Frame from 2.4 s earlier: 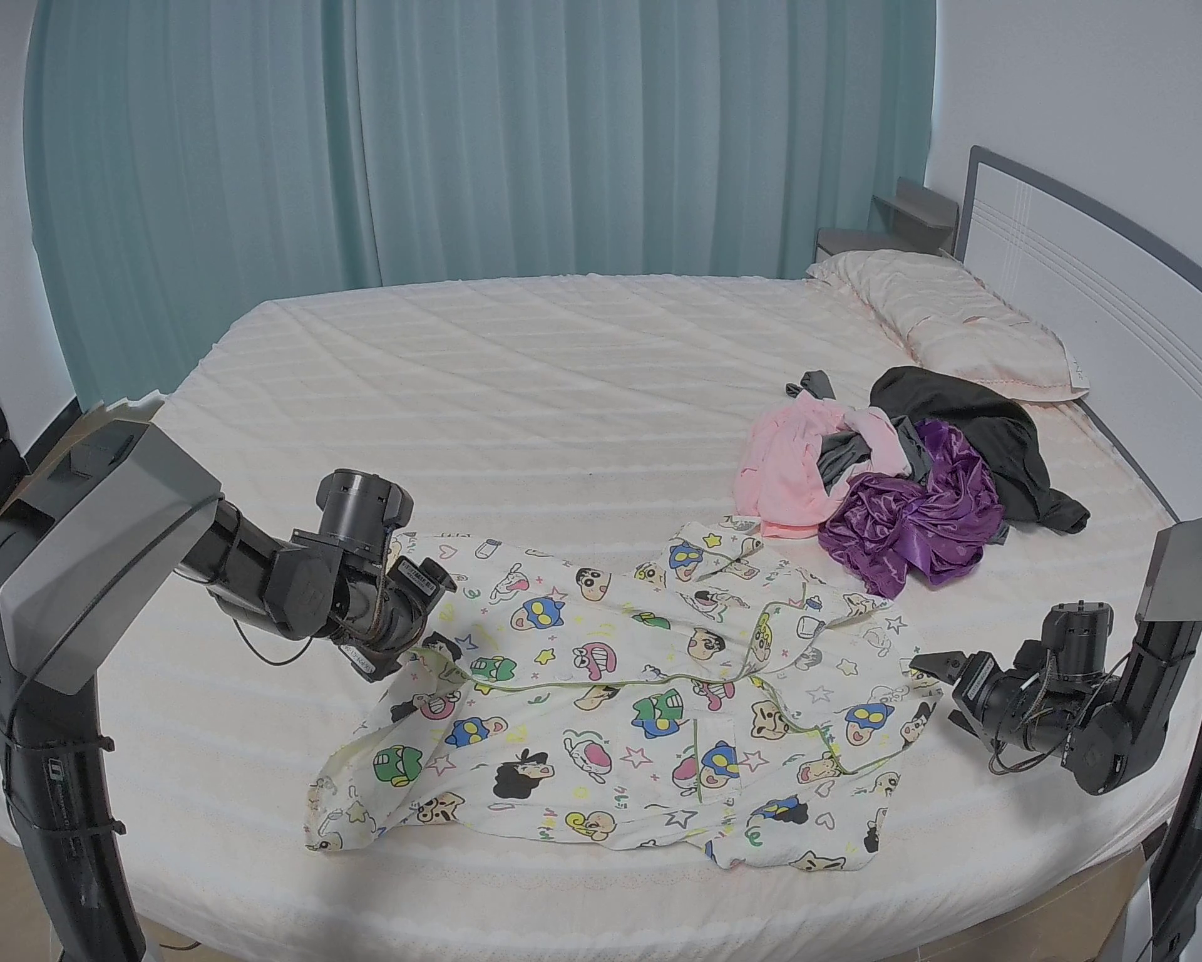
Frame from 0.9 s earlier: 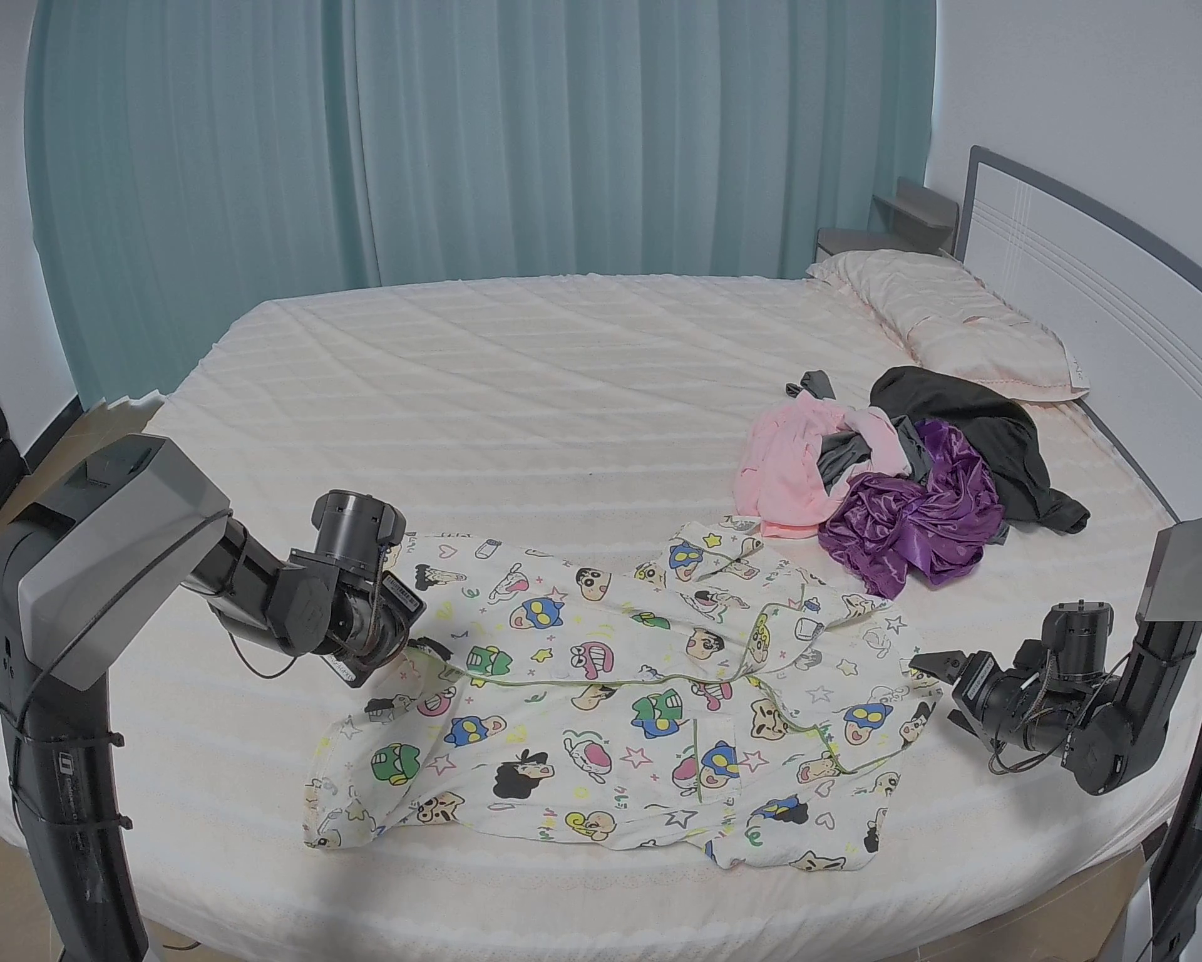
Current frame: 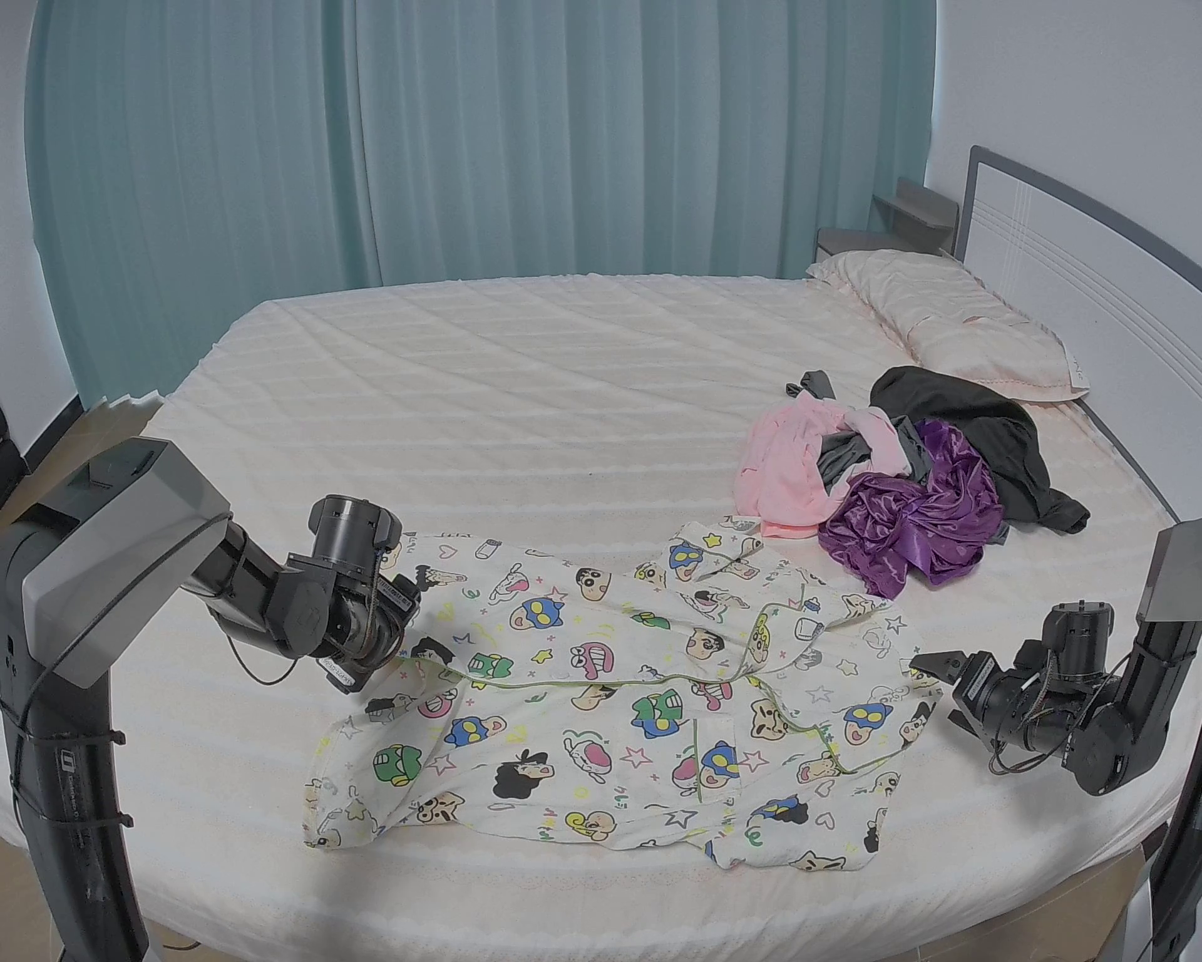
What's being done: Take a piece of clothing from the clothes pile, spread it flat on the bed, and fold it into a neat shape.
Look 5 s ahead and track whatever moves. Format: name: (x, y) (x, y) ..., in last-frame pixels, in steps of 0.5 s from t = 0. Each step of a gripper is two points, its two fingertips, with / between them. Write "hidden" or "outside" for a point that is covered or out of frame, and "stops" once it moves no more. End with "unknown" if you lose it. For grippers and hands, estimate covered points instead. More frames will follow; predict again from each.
robot's left gripper: (366, 673)/(415, 604) (387, 648)/(389, 644) (362, 639)/(364, 636) (346, 652)/(382, 602) (323, 702)/(388, 648) (319, 721)/(403, 711) (333, 694)/(416, 686) (348, 690)/(431, 685) (302, 677)/(382, 674) (251, 648)/(326, 638) (269, 656)/(345, 636)

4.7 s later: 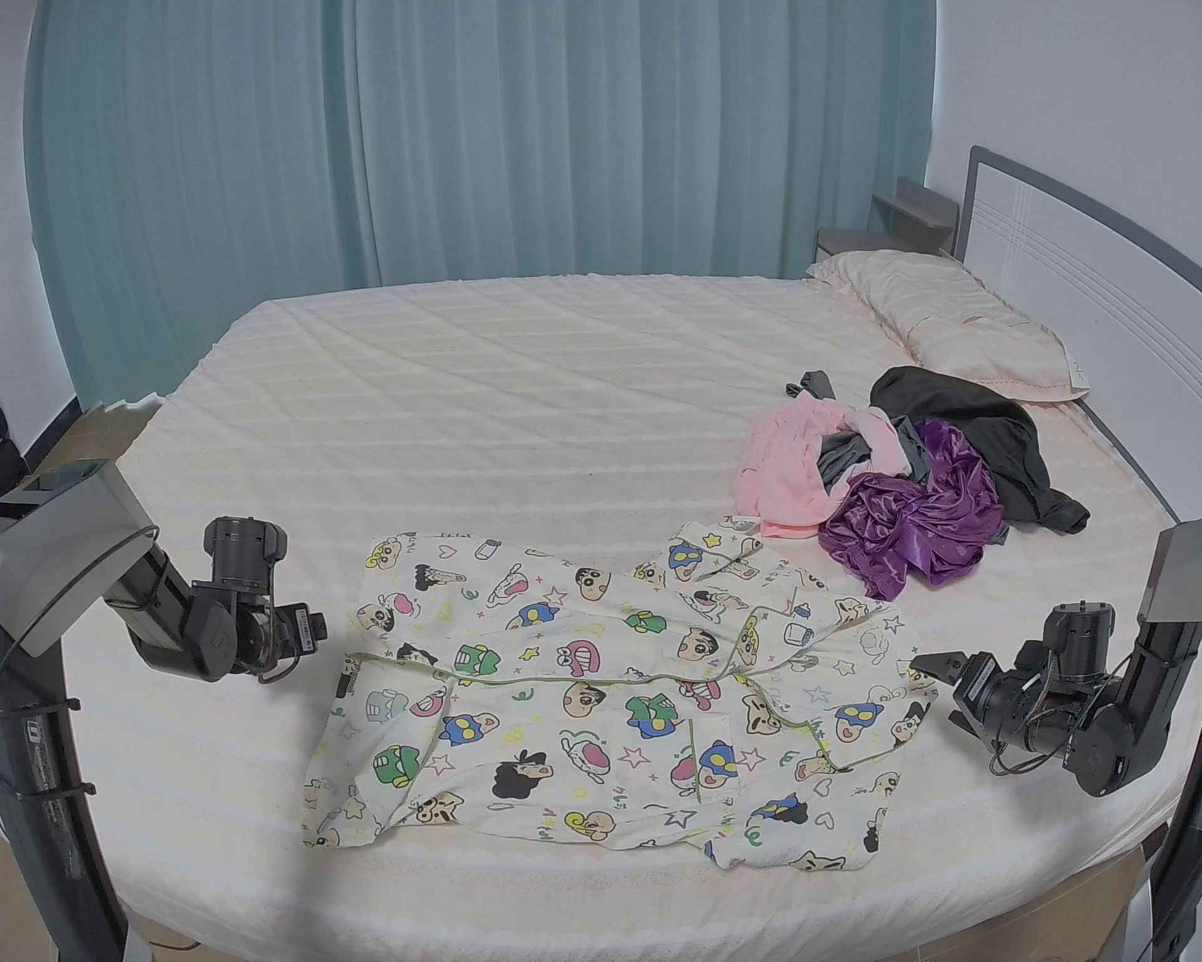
robot's left gripper: (243, 640)/(318, 628) (293, 680)/(371, 662) (309, 742)/(386, 726) (333, 762)/(341, 759) (299, 760)/(302, 759) (303, 744)/(306, 742) (336, 788)/(389, 716) (362, 783)/(413, 708) (365, 789)/(417, 718) (362, 787)/(414, 716) (382, 759)/(385, 756)

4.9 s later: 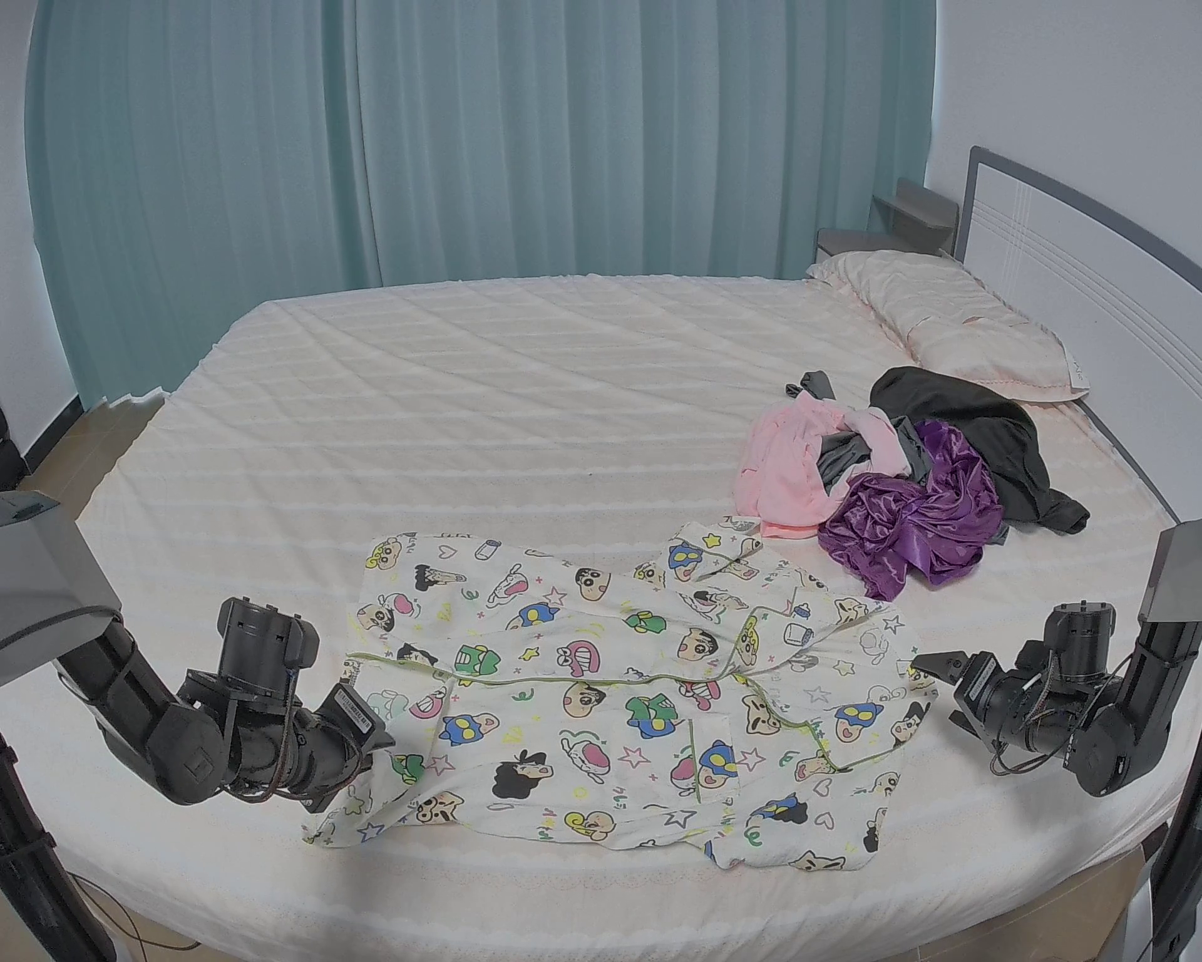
robot's left gripper: (378, 759)/(392, 740) (346, 694)/(348, 691) (307, 673)/(309, 671) (304, 687)/(319, 669) (274, 754)/(315, 684) (294, 798)/(320, 713) (311, 816)/(335, 728) (313, 820)/(338, 733) (317, 823)/(345, 739) (322, 823)/(354, 742) (323, 824)/(355, 743)
robot's right gripper: (916, 662)/(953, 714) (917, 659)/(954, 711) (918, 658)/(954, 709) (920, 657)/(956, 709) (916, 664)/(953, 716) (867, 703)/(910, 748) (854, 743)/(901, 780) (839, 766)/(894, 796) (802, 796)/(863, 817) (826, 788)/(831, 790) (848, 694)/(850, 696)

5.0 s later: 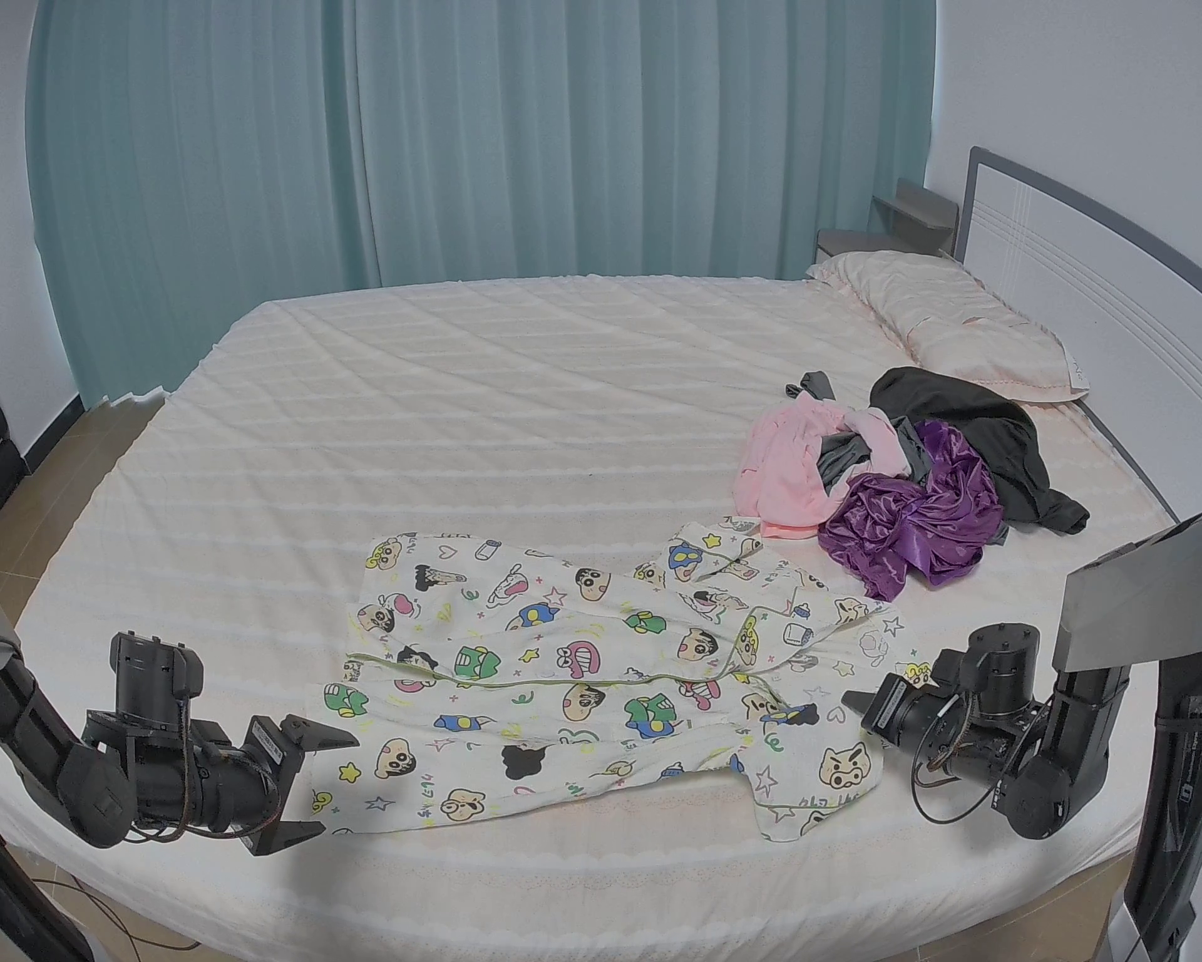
robot's right gripper: (848, 694)/(850, 696) (820, 645)/(868, 682) (849, 708)/(901, 728) (813, 777)/(870, 781) (839, 786)/(842, 786) (859, 815)/(862, 815) (871, 828)/(891, 825) (848, 841)/(918, 827) (859, 849)/(923, 822) (851, 854)/(894, 831) (880, 859)/(882, 857)

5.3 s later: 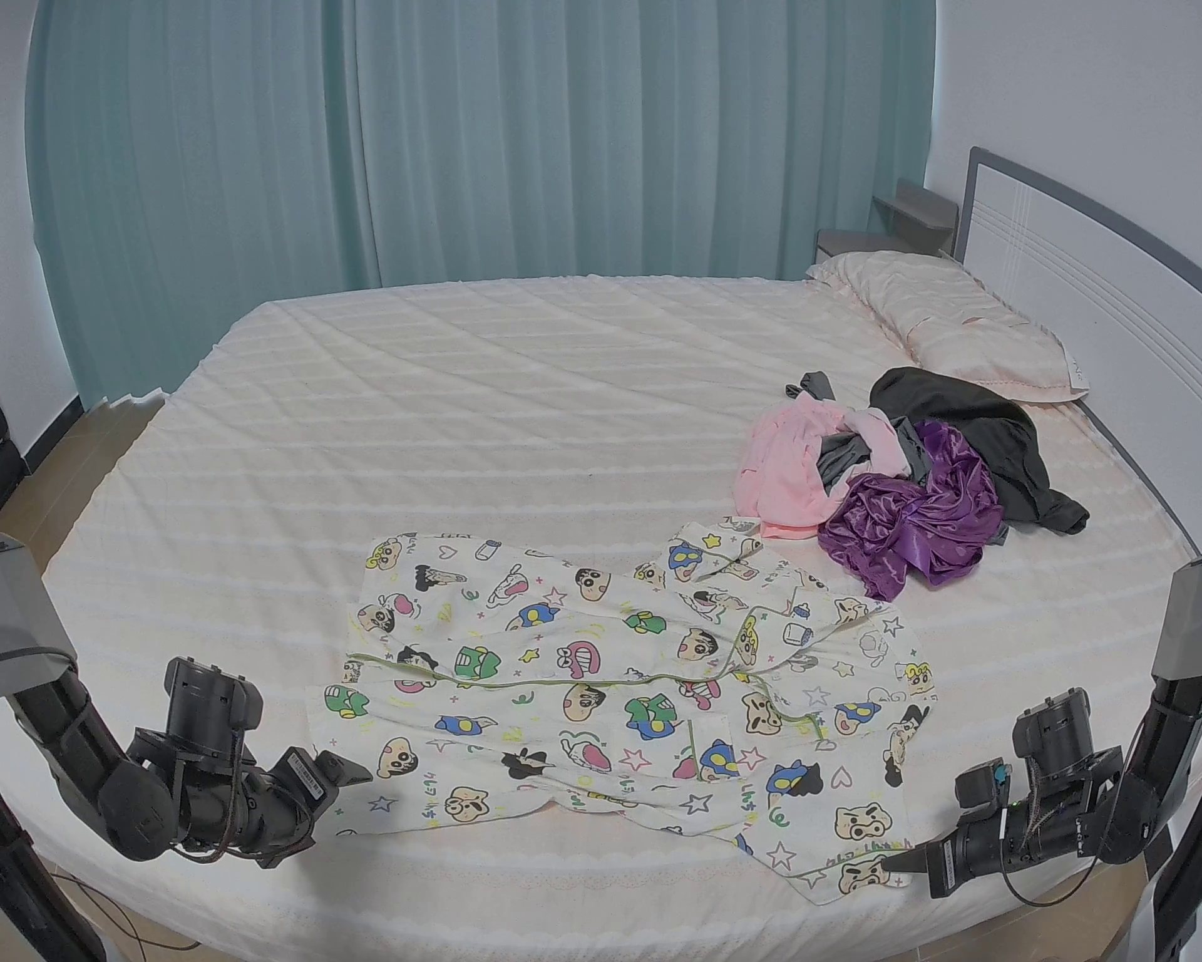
white cartoon-print pajama shirt: (629, 695) (629, 695) (628, 696) (627, 698) (625, 703) (621, 715) (617, 734) (612, 755) stops
robot's left gripper: (313, 838)/(366, 777) (321, 836)/(379, 782) (352, 827)/(355, 825) (347, 831)/(350, 829) (335, 844)/(338, 842) (319, 861)/(323, 860) (304, 901)/(308, 901) (295, 932)/(300, 932) (254, 929)/(342, 935) (257, 878)/(334, 859) (264, 816)/(332, 780)
robot's right gripper: (884, 861)/(887, 860) (884, 864)/(887, 862) (885, 867)/(887, 865) (887, 864)/(890, 862) (891, 855)/(894, 853) (905, 884)/(908, 882) (910, 917)/(912, 914) (906, 956)/(908, 953) outside/(916, 942) (894, 929)/(948, 873) (889, 890)/(946, 844)

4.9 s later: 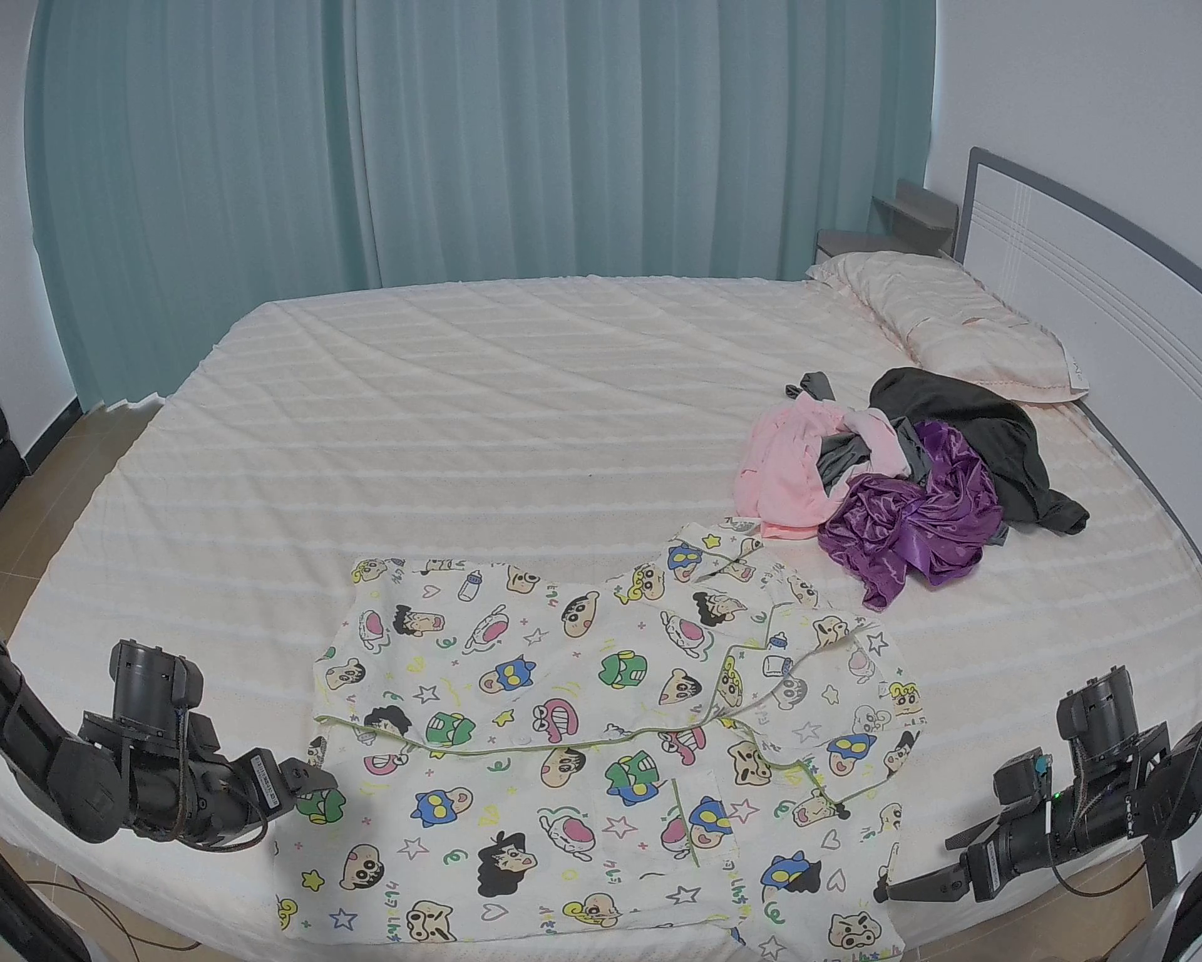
robot's left gripper: (263, 820)/(332, 784) (263, 800)/(327, 759) (290, 802)/(332, 774) (330, 815)/(333, 813) (363, 854)/(372, 852) (340, 871)/(424, 848) (338, 848)/(420, 820) (316, 809)/(389, 767) (290, 774)/(351, 718) (293, 790)/(355, 735) (310, 810)/(373, 756)
robot's right gripper: (891, 889)/(948, 843) (887, 894)/(944, 847) (887, 895)/(944, 848) (886, 899)/(942, 851) (883, 905)/(940, 856) stops

